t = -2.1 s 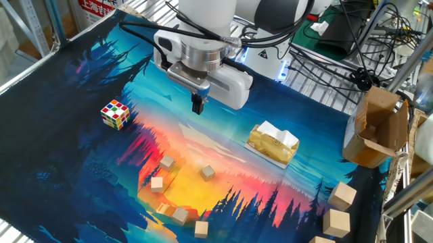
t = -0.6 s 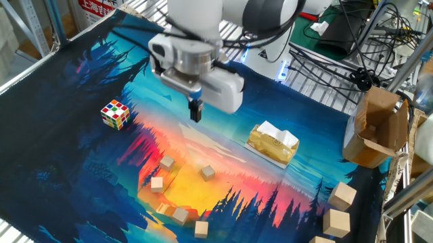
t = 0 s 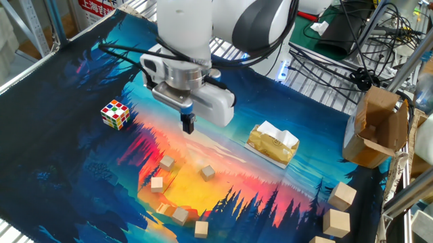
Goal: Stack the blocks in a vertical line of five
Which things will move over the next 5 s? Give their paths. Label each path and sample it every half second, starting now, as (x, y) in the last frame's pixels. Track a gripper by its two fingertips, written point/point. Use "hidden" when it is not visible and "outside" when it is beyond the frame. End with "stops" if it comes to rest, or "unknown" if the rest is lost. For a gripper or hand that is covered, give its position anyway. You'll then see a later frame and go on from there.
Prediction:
gripper: (189, 131)/(189, 131) (186, 132)/(186, 132) (186, 132)/(186, 132) (186, 132)/(186, 132) (186, 133)/(186, 133) (187, 133)/(187, 133) (187, 133)/(187, 133) (190, 137)/(190, 137) (199, 148)/(199, 148) (204, 159)/(204, 159) (205, 159)/(205, 159)

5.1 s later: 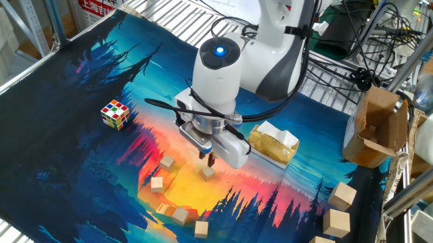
gripper: (205, 159)/(205, 159) (205, 159)/(205, 159) (205, 159)/(205, 159) (196, 154)/(218, 174) (196, 161)/(217, 180) (197, 162)/(218, 182) (201, 161)/(218, 183) stops

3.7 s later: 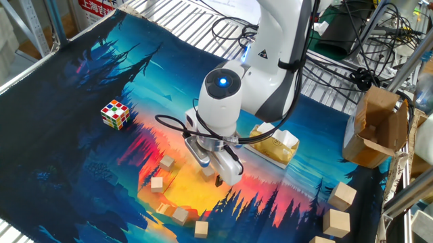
small wooden cube: (208, 173) (208, 173) (208, 173) (208, 173) (208, 173) (208, 173) (210, 172) (211, 166) (202, 162) (189, 161) (176, 160)
gripper: (201, 161)/(218, 183) (202, 162)/(218, 184) (201, 163)/(218, 185) (202, 163)/(218, 185) (202, 163)/(218, 185) (202, 163)/(218, 185) (207, 170)/(212, 176) (210, 165)/(215, 171) (203, 158)/(209, 163) (183, 157)/(190, 162) (169, 158)/(176, 162)

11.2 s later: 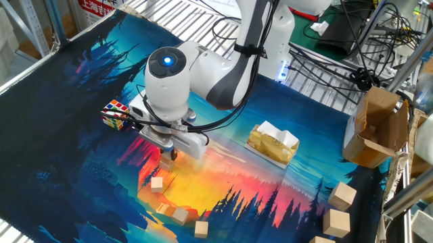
gripper: (166, 153)/(173, 157) (166, 153)/(173, 157) (166, 153)/(173, 157) (166, 153)/(173, 157) (166, 153)/(173, 157) (160, 150)/(179, 161) (163, 146)/(186, 164) (169, 145)/(189, 167) (176, 149)/(191, 175) (183, 154)/(194, 182) (182, 154)/(193, 182)

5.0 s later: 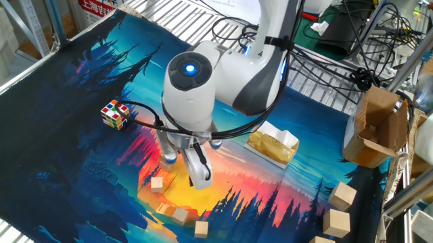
gripper: (183, 154)/(193, 182) (181, 155)/(193, 183) (181, 155)/(194, 182) (188, 162)/(199, 191) (200, 174)/(208, 205) (204, 186)/(210, 218) (203, 195)/(207, 227) (204, 202)/(208, 235) (203, 207)/(206, 240) stops

